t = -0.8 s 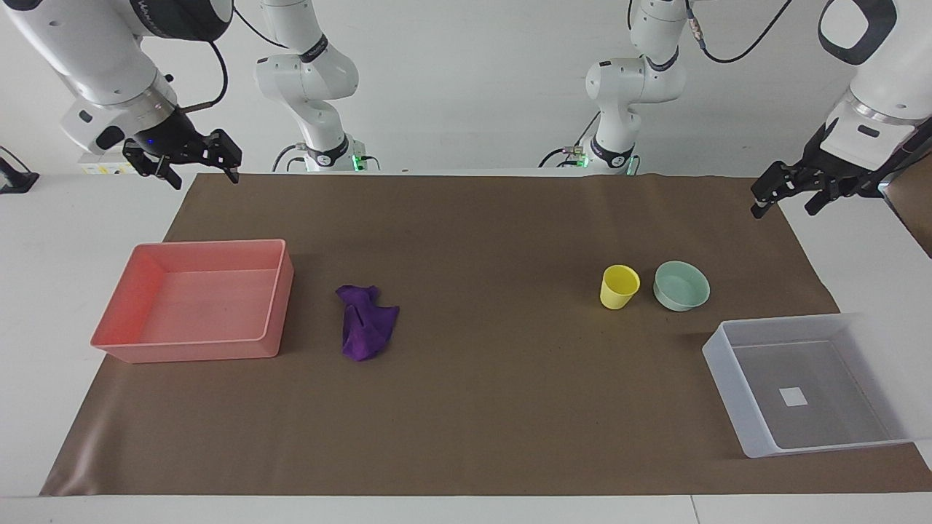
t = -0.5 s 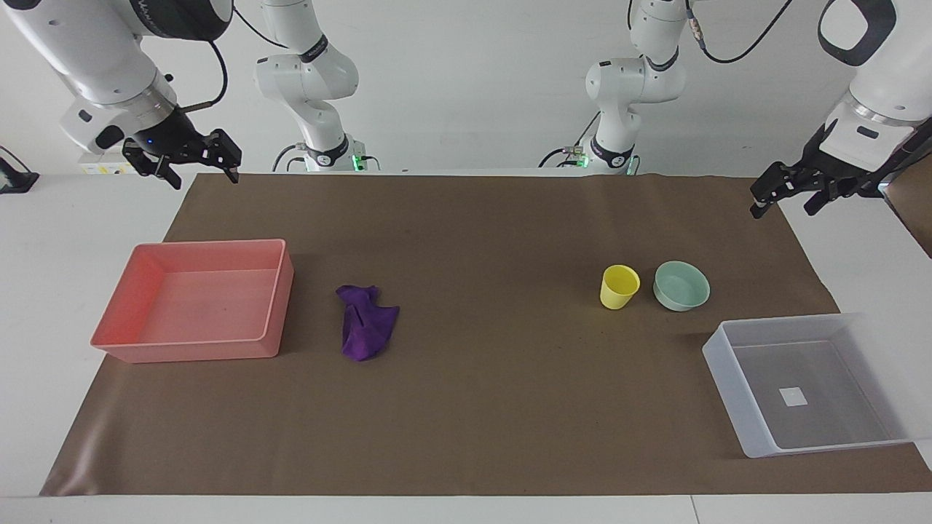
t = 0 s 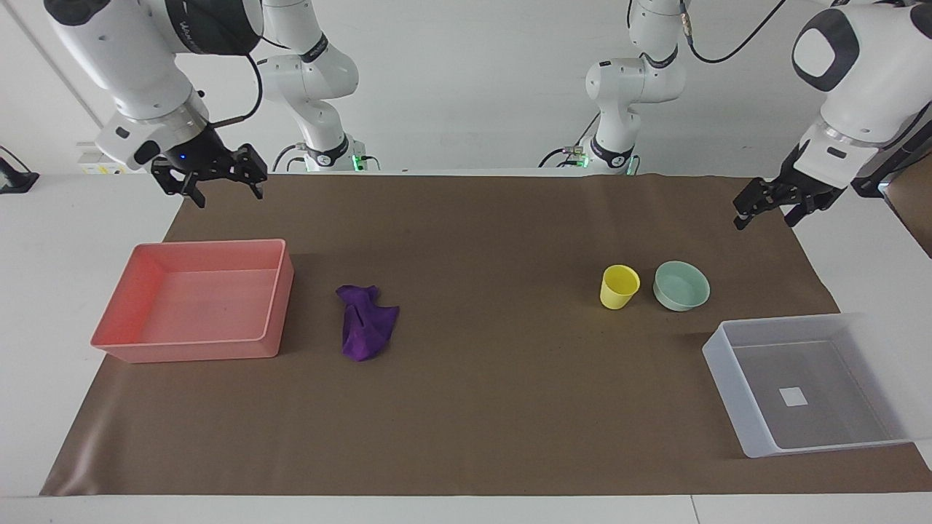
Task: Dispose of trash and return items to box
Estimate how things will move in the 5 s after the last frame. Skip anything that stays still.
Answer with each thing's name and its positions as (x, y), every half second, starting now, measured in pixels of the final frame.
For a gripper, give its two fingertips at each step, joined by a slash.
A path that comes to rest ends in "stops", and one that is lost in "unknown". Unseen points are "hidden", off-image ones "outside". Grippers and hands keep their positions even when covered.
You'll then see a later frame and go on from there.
purple cloth: (366, 322) (366, 322) (366, 323) (363, 322) (334, 299) (236, 269) (227, 289) (235, 301) stops
green bowl: (681, 285) (681, 285) (681, 285) (689, 279) (738, 260) (788, 360) (782, 387) stops
yellow cup: (619, 287) (619, 287) (619, 287) (619, 287) (619, 287) (619, 287) (619, 287) (619, 287) (619, 287) (619, 284) (672, 281)
robot's left gripper: (739, 231)/(785, 228) (692, 267)/(729, 263) (678, 287)/(712, 283) (688, 289)/(699, 287) (763, 249)/(764, 248) (827, 354)/(827, 354) (799, 378)/(807, 372) (769, 321)/(800, 304) (619, 279)/(655, 270) (618, 287)/(634, 283) (668, 285)/(669, 285)
robot's right gripper: (214, 208)/(266, 200) (299, 289)/(346, 281) (337, 325)/(376, 317) (357, 328)/(368, 326) (329, 293)/(333, 292) (220, 260)/(225, 260) (217, 292)/(221, 292) (216, 297)/(234, 295) (194, 276)/(240, 270) (209, 252)/(258, 244) (203, 205)/(254, 198)

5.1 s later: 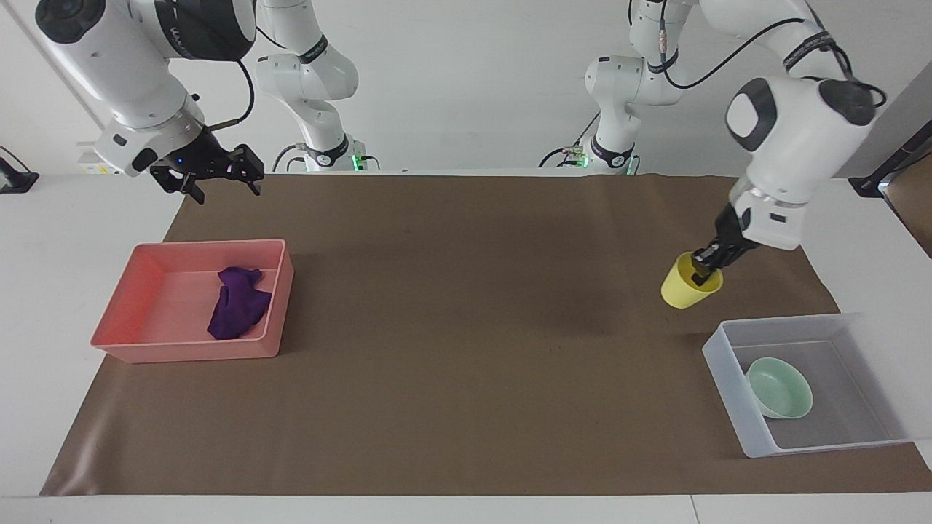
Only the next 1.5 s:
yellow cup: (690, 281) (761, 347) (785, 379) (783, 381)
robot's left gripper: (705, 283)/(706, 283) (818, 354)/(818, 353) (788, 380)/(794, 374) (768, 322)/(799, 305)

